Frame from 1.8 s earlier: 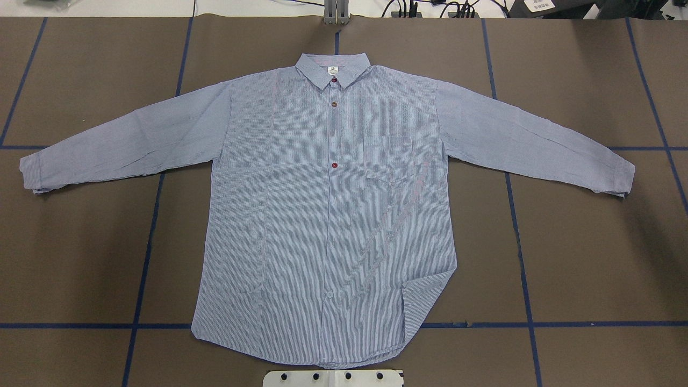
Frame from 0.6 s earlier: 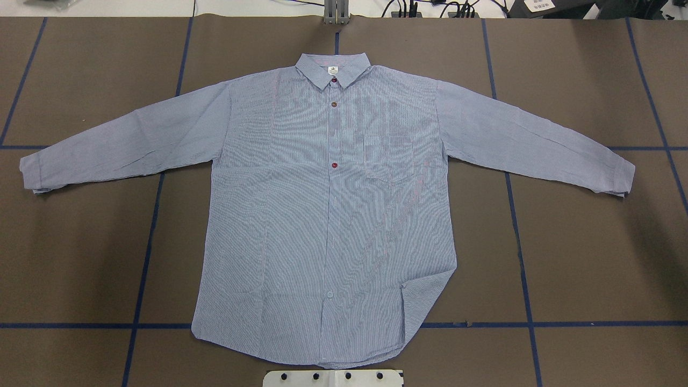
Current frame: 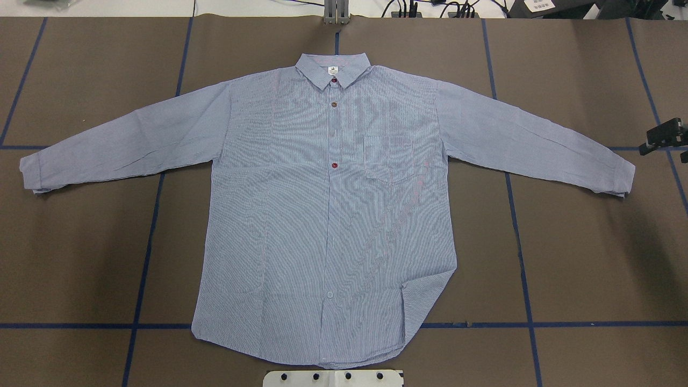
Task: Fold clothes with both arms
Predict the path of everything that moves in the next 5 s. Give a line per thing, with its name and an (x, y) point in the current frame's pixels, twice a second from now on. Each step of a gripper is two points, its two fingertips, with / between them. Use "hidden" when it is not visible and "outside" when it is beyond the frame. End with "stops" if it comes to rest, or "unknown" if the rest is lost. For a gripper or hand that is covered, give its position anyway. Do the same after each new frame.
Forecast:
blue striped shirt: (328, 198) (328, 198) (328, 198) (328, 198) (328, 198) (328, 198) (325, 198) (321, 198) (312, 201) (306, 205) (303, 207)
robot's right gripper: (641, 152)/(679, 159) (620, 157)/(656, 173) (602, 161)/(635, 181) (605, 175)/(636, 195) (607, 183)/(634, 200) (614, 190)/(622, 195) (610, 183)/(610, 183) (553, 139)/(553, 139) (430, 115)/(431, 115) (334, 110)/(334, 110) (294, 117)/(294, 117)

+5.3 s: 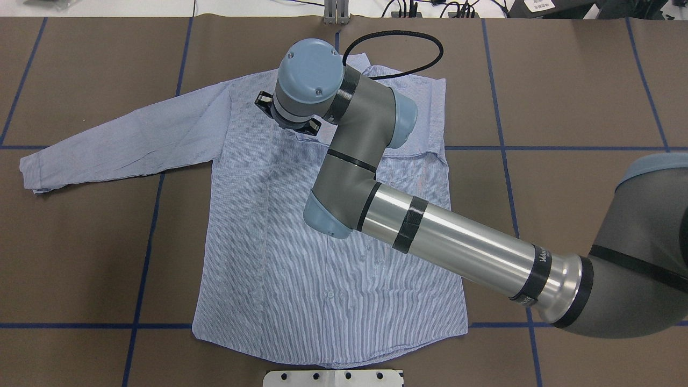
blue striped shirt: (302, 207) (302, 207) (302, 207) (302, 207) (302, 207) (302, 207) (302, 207) (302, 207) (305, 207) (312, 207) (325, 212)
robot's left gripper: outside outside outside outside (6, 144)/(41, 141) (12, 179)/(41, 173) (19, 184)/(41, 179) (23, 186)/(35, 183) (33, 181)/(34, 181) (100, 114)/(100, 114) (259, 100)/(259, 99)
robot's right gripper: (284, 123)/(284, 124) (270, 124)/(271, 125) (246, 113)/(276, 129) (301, 107)/(338, 129) (404, 115)/(439, 137) (444, 126)/(480, 149) (450, 127)/(487, 149) (450, 126)/(486, 148) (452, 120)/(488, 143) (472, 107)/(509, 129) (529, 108)/(569, 124)

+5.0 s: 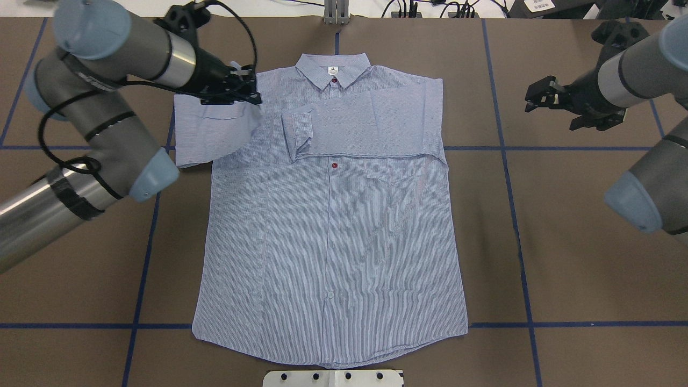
robot's left gripper: (257, 99)/(258, 99) (364, 104)/(365, 104) (387, 120)/(388, 120) (373, 135)/(407, 117) (309, 159)/(348, 142) (261, 167)/(300, 157) (246, 173)/(284, 165) (245, 176)/(283, 167) (245, 176)/(283, 167) (244, 174)/(283, 165) (224, 202)/(261, 189)
robot's right gripper: (528, 108)/(569, 124) (580, 107)/(623, 119) (585, 109)/(628, 120) (580, 112)/(623, 125) (501, 157)/(538, 177) (455, 258)/(490, 282) (444, 312)/(474, 339) (447, 316)/(475, 341) (450, 317)/(475, 340) (457, 323)/(465, 330) (459, 324)/(459, 325)

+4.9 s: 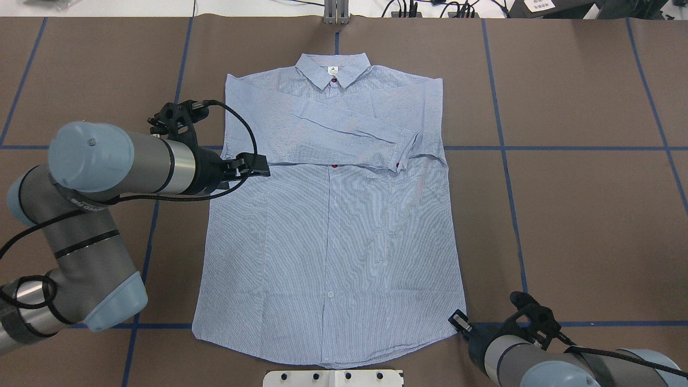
blue striped shirt: (333, 217) (333, 217) (333, 217) (333, 217) (333, 217) (333, 217) (333, 217) (333, 217) (333, 213) (334, 197) (334, 180)
robot's left gripper: (230, 185)/(268, 174) (220, 253)/(255, 239) (213, 295)/(248, 281) (201, 318)/(234, 304) (190, 323)/(225, 310) (182, 331)/(216, 317) (190, 337)/(216, 325) (204, 330)/(205, 329) (202, 330)/(202, 330) (207, 302)/(207, 302) (202, 206)/(203, 205)
robot's right gripper: (459, 326)/(460, 326) (460, 316)/(461, 317) (462, 312)/(462, 313) (462, 312)/(462, 313) (462, 312)/(462, 313) (461, 313)/(461, 313) (462, 313)/(463, 313) (463, 313)/(464, 313) (462, 309)/(462, 309) (470, 278)/(470, 279) (471, 202)/(472, 203)

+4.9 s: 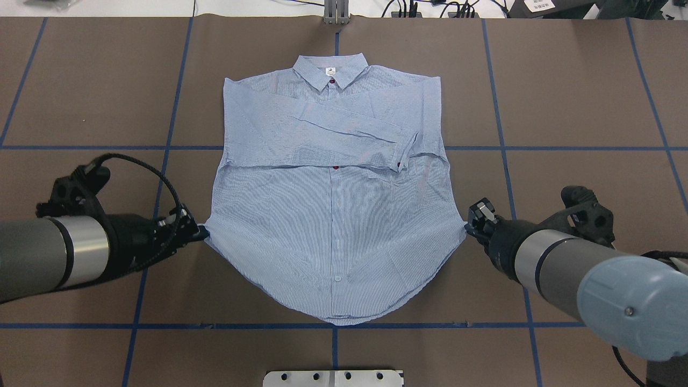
blue striped shirt: (334, 186) (335, 164) (335, 143) (334, 132) stops
robot's left gripper: (205, 231)/(205, 231) (204, 154)/(205, 154) (205, 109)/(205, 109) (210, 88)/(210, 87) (223, 81)/(223, 80) (231, 72)/(231, 72) (222, 56)/(223, 55) (209, 59)/(227, 40) (205, 52)/(230, 27) (184, 58)/(211, 34) (182, 58)/(210, 32)
robot's right gripper: (470, 225)/(470, 226) (463, 146)/(463, 147) (462, 99)/(463, 100) (459, 77)/(460, 78) (445, 78)/(445, 78) (442, 81)/(442, 82) (435, 74)/(435, 75) (436, 54)/(446, 75) (435, 48)/(452, 83) (438, 107)/(457, 141) (435, 141)/(455, 173)

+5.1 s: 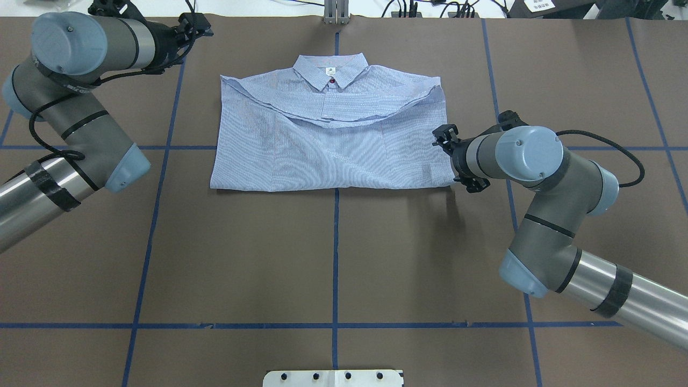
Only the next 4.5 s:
blue striped shirt: (333, 128) (332, 129) (332, 131) (336, 141) (359, 203) (372, 246) (374, 253) (374, 254) (374, 254) (372, 248)
robot's left gripper: (182, 58)/(210, 32) (182, 58)/(210, 33) (182, 58)/(210, 32) (183, 58)/(211, 33) (202, 91)/(230, 65) (220, 182)/(249, 161) (224, 204)/(248, 188) (227, 210)/(248, 197) (236, 209)/(244, 204) (246, 189)/(247, 189)
robot's right gripper: (436, 144)/(456, 176) (438, 157)/(456, 186) (440, 169)/(449, 184) (438, 207)/(438, 207) (424, 312)/(425, 313) (420, 375)/(421, 375) (417, 367)/(427, 380) (418, 299)/(446, 340) (414, 245)/(440, 289) (392, 204)/(415, 244)

